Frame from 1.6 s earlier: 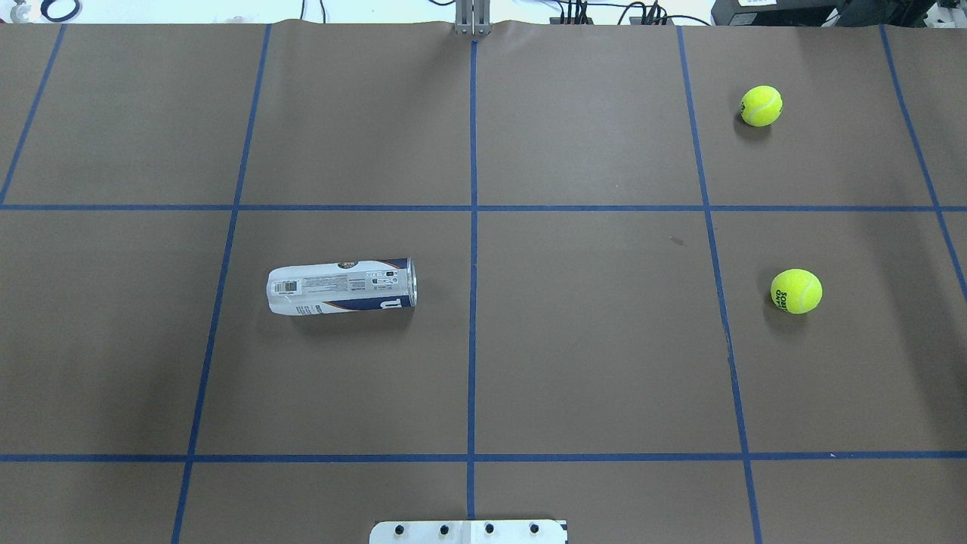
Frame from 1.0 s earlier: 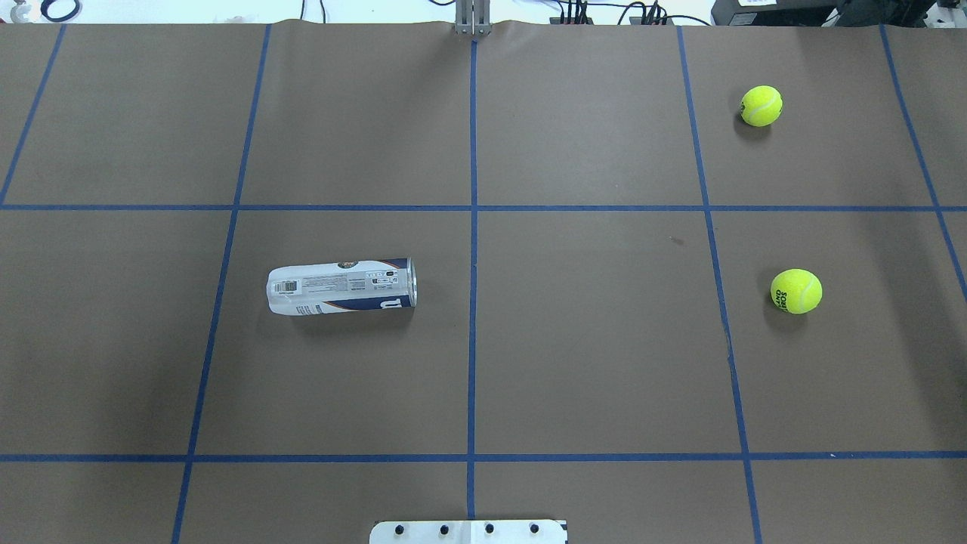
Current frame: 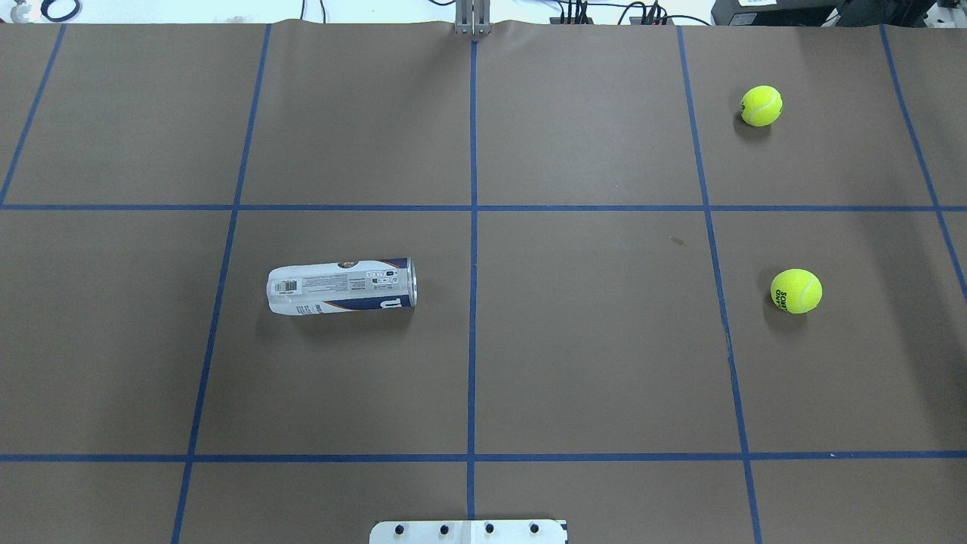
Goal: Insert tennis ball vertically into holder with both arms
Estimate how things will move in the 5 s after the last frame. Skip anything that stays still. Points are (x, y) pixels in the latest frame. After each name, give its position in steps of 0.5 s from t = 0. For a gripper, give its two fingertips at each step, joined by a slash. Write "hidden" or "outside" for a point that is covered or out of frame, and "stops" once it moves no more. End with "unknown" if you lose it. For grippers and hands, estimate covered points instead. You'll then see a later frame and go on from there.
clear tennis ball can: (341, 287) (341, 287) (341, 287) (341, 287) (341, 287) (341, 283) (341, 267) (341, 252) stops
robot's left gripper: outside (86, 35)/(117, 82) (231, 77)/(252, 129) (335, 136)/(354, 188) (397, 171)/(412, 230) (398, 200)/(412, 258) (402, 227)/(411, 284) (402, 218)/(405, 275) (404, 201)/(406, 257) stops

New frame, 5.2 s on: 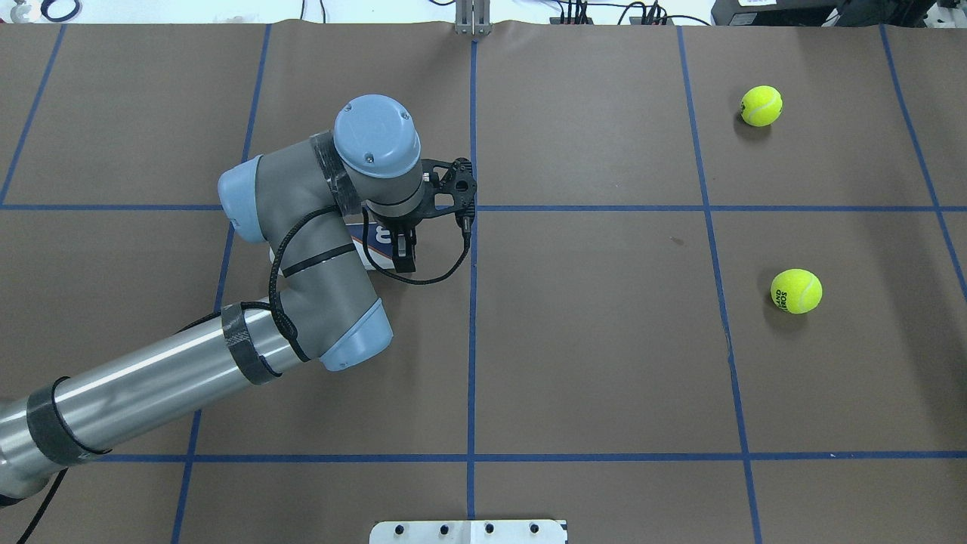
clear tennis ball can: (341, 248) (341, 248) (341, 247) (341, 246) (344, 244) (355, 222) (370, 202) (392, 193) (407, 191) (419, 189) (420, 192)
robot's left gripper: (405, 206)/(407, 259) (412, 210)/(414, 262) (412, 213)/(413, 264) (409, 215)/(410, 266) (409, 218)/(410, 263) (419, 203)/(421, 247) (425, 157)/(431, 207) (436, 133)/(456, 183) (429, 121)/(457, 165) (429, 112)/(459, 155) (422, 122)/(447, 165)

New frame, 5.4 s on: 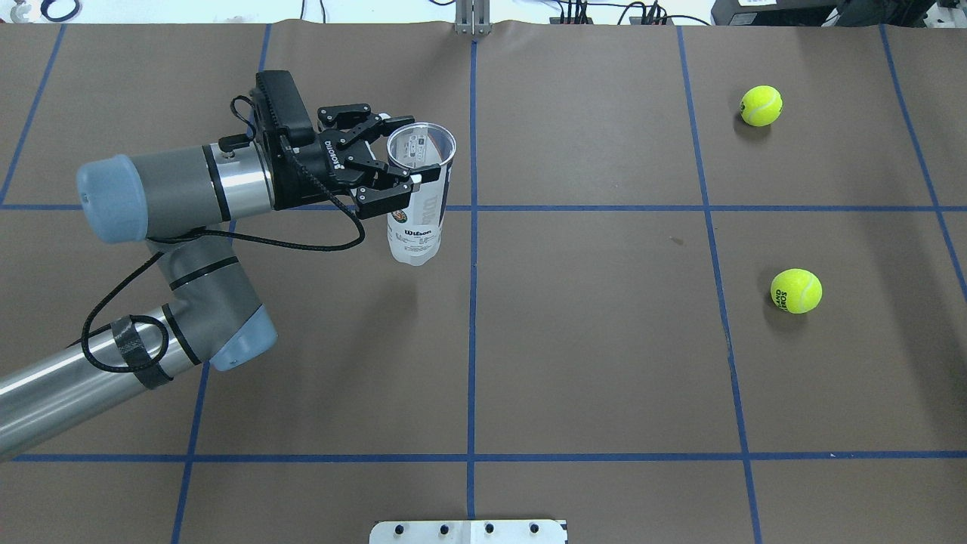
clear tennis ball can: (419, 195) (427, 204) (431, 216) (430, 222) (429, 225) (428, 228) (428, 231) (428, 234) (428, 238) stops
robot's left gripper: (415, 124)/(438, 168) (419, 150)/(443, 192) (417, 160)/(442, 202) (417, 165)/(441, 208) (416, 170)/(440, 212) (415, 172)/(439, 214) (416, 171)/(441, 213) (414, 170)/(442, 218) (415, 171)/(444, 221) (413, 170)/(443, 222) (399, 167)/(429, 221)

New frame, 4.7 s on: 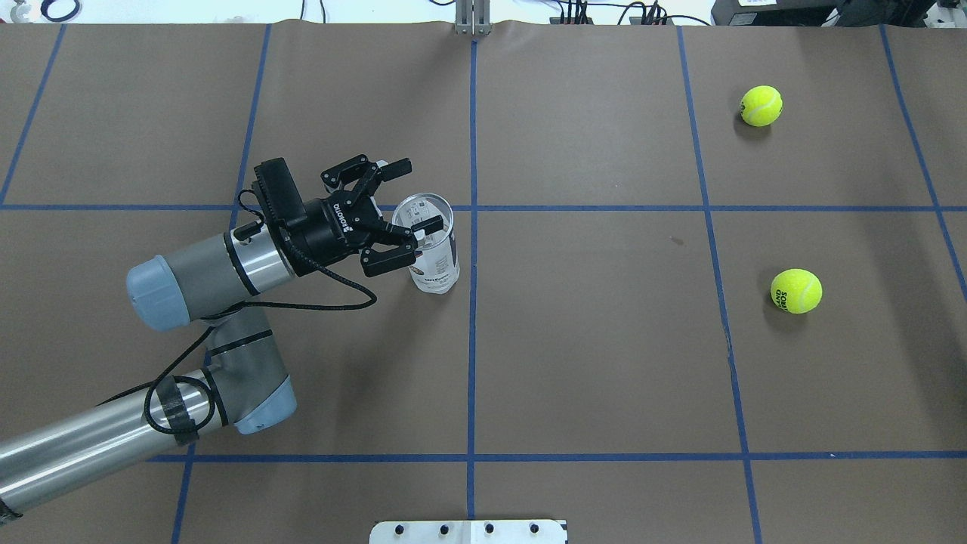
robot's left gripper: (413, 166)/(443, 219) (381, 173)/(410, 226) (363, 181)/(389, 234) (353, 207)/(376, 257) (353, 222)/(377, 269) (371, 240)/(394, 287) (389, 247)/(410, 295) (397, 244)/(418, 292) (398, 243)/(420, 292) (410, 240)/(431, 287) (410, 239)/(431, 287)
robot's right gripper: outside outside outside outside outside outside outside outside outside outside (961, 169)/outside

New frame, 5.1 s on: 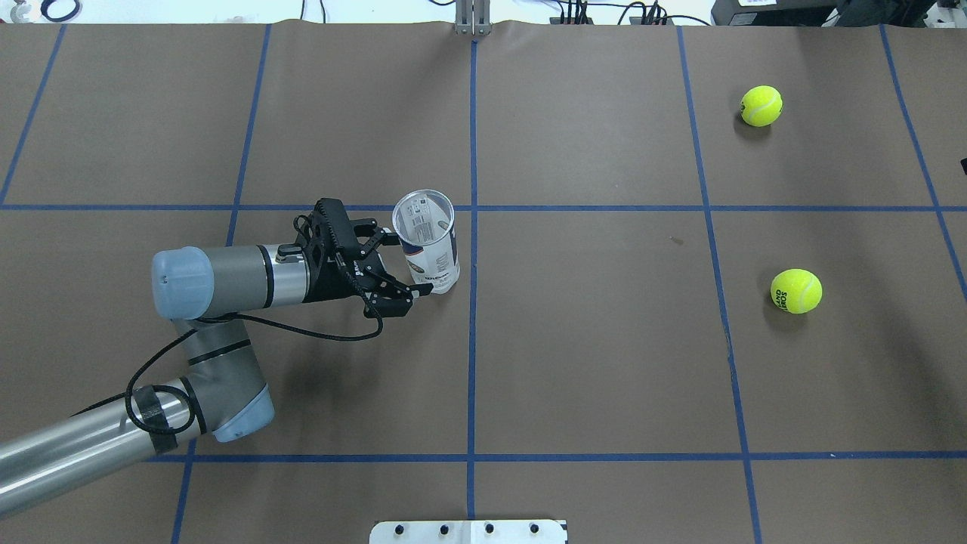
robot's left gripper: (411, 239)/(432, 286) (415, 238)/(437, 284) (423, 235)/(446, 281) (426, 230)/(449, 275) (427, 229)/(452, 274) (433, 234)/(455, 272) (436, 235)/(455, 270) (436, 235)/(456, 271) (430, 230)/(455, 275) stops
robot's right gripper: (956, 170)/outside (914, 178)/(965, 166) (900, 180)/(951, 168) (887, 181)/(937, 169) (880, 185)/(930, 172) (878, 185)/(927, 173) (853, 184)/(903, 172) (821, 200)/(872, 188) (799, 215)/(850, 202) (768, 246)/(820, 231) (770, 265)/(822, 250)

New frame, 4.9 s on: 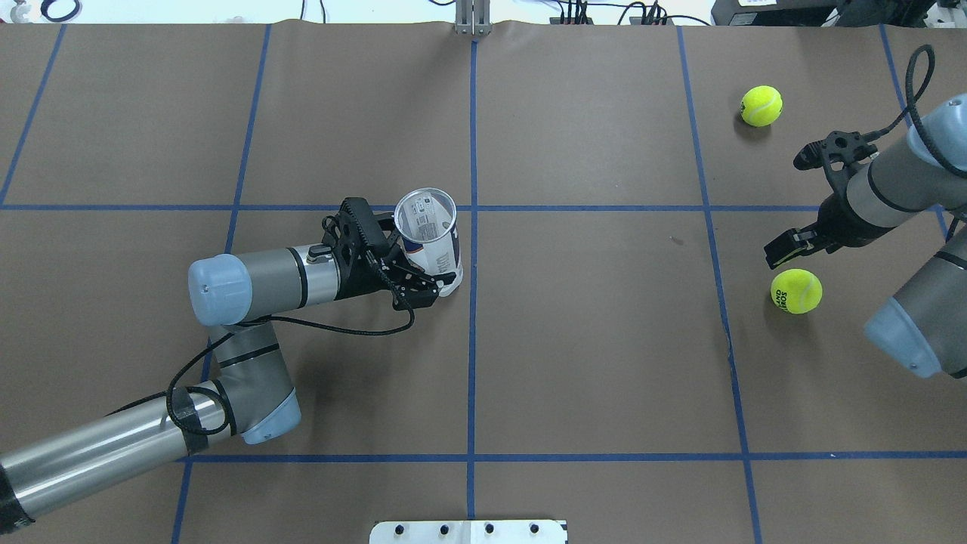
yellow tennis ball: (796, 292) (796, 292) (796, 292) (793, 293) (787, 254) (742, 203) (693, 150) (643, 97) (521, 114) (423, 156) (413, 169)
robot's right gripper: (769, 263)/(821, 249) (766, 280)/(817, 265) (767, 287)/(817, 273) (765, 287)/(805, 275) (762, 252)/(796, 244) (733, 189)/(766, 183) (678, 125)/(713, 124) (623, 77)/(662, 83) (504, 83)/(549, 92) (394, 137)/(442, 142) (386, 152)/(433, 155)

